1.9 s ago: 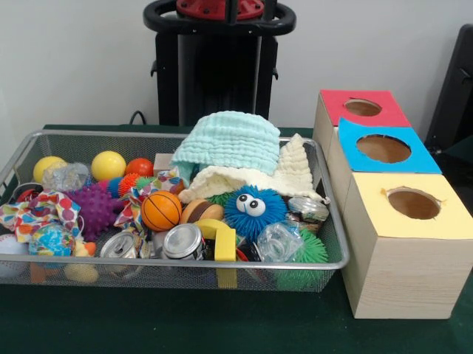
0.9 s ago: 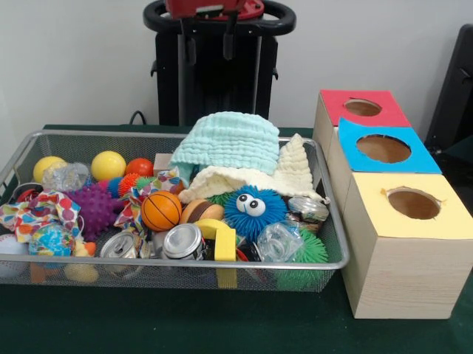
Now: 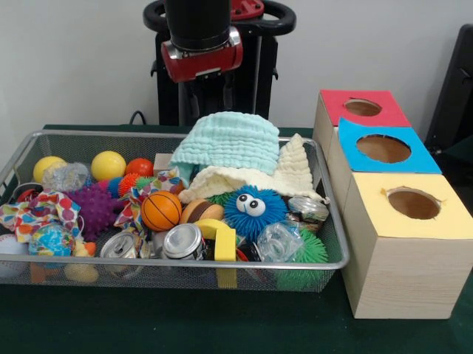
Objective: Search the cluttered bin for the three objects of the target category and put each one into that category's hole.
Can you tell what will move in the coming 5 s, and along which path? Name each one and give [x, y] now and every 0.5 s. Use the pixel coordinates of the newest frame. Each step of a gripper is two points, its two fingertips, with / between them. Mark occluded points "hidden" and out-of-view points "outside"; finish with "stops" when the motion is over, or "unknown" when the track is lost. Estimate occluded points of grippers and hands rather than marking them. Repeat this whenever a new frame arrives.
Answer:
gripper: [223, 106]/[198, 113] [214, 125]/[187, 132] [198, 133]/[169, 140] [180, 139]/[150, 145] [166, 154]/[134, 160] [152, 167]/[119, 172] [137, 177]/[104, 183] [128, 180]/[94, 185] [106, 187]/[71, 192] [91, 196]/[54, 199] [97, 212]/[62, 217]

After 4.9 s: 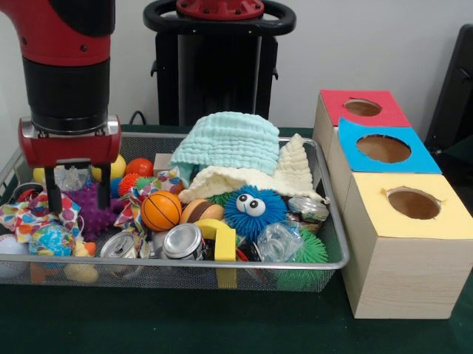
yellow plush duck: [81, 260] [81, 260] [81, 260] [81, 260] [81, 260] [81, 260] [81, 260] [81, 260] [82, 259] [82, 259] [85, 250]
blue globe ball: [52, 245] [52, 245] [52, 245] [52, 245] [52, 245] [52, 245] [52, 245] [52, 245] [52, 244] [52, 243] [55, 235]
gripper: [94, 209]/[59, 213] [98, 217]/[64, 222] [86, 208]/[51, 212] [74, 200]/[39, 204] [64, 201]/[29, 204] [66, 210]/[34, 214] [76, 217]/[45, 222] [77, 218]/[47, 223] [82, 220]/[52, 225] [90, 224]/[63, 229] [68, 222]/[67, 222]

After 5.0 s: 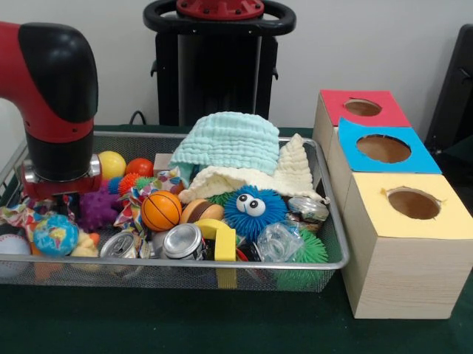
yellow plush duck: [85, 250] [83, 243] [69, 216] [59, 201] [67, 193] [85, 184] [115, 173] [130, 164] [156, 156] [173, 151] [179, 166]
crumpled polka-dot paper: [35, 219] [32, 209] [26, 174] [23, 155] [35, 146] [50, 136] [66, 126] [79, 117] [103, 108] [121, 104] [127, 141]
blue globe ball: [55, 235] [53, 235] [54, 235] [83, 253] stops
purple spiky rubber toy: [95, 206] [92, 200] [87, 188] [84, 211] stops
gripper: [68, 222]/[67, 222] [62, 210]/[62, 210] [55, 179]/[55, 179] [51, 162]/[51, 162] [61, 154]/[61, 154] [83, 144]/[83, 144] [100, 132]/[100, 132] [111, 123]/[111, 123] [137, 114]/[137, 114] [154, 110]/[154, 110] [161, 107]/[154, 108]

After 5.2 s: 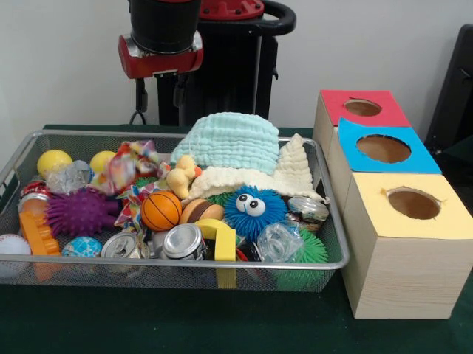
crumpled polka-dot paper: [129, 166] [120, 159] stops
gripper: [171, 105]/[145, 110] [173, 105]/[147, 110] [174, 105]/[148, 110] [171, 115]/[143, 120] [182, 126]/[154, 130] [220, 123]/[194, 128] [230, 121]/[205, 126] [222, 116]/[196, 120] [217, 113]/[190, 117] [218, 118]/[192, 122] [221, 130]/[195, 134]

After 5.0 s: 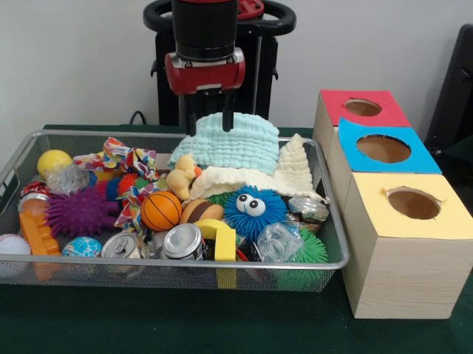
gripper: [221, 129]/[195, 133] [218, 141]/[192, 146] [210, 147]/[183, 151] [205, 153]/[177, 157] [201, 155]/[173, 158] [195, 155]/[167, 158] [192, 164]/[165, 167] [195, 172]/[169, 176] [194, 174]/[181, 176] [184, 177]/[181, 178] [192, 178]/[165, 182]

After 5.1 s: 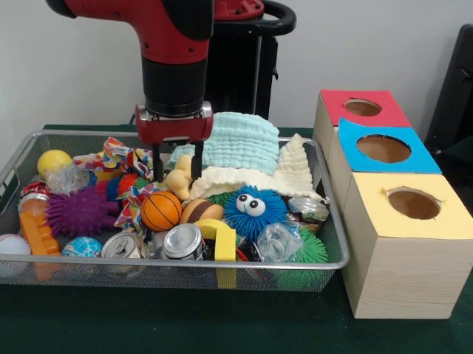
yellow plush duck: [183, 177] [183, 177] [183, 177] [183, 177] [187, 172] stops
gripper: [189, 178]/[162, 181] [167, 171]/[140, 172] [150, 168]/[124, 168] [165, 164]/[139, 164] [183, 154]/[157, 154] [189, 152]/[164, 152] [190, 148]/[165, 148] [189, 145]/[163, 144] [189, 147]/[163, 146] [190, 148]/[164, 146] [189, 151]/[163, 150]

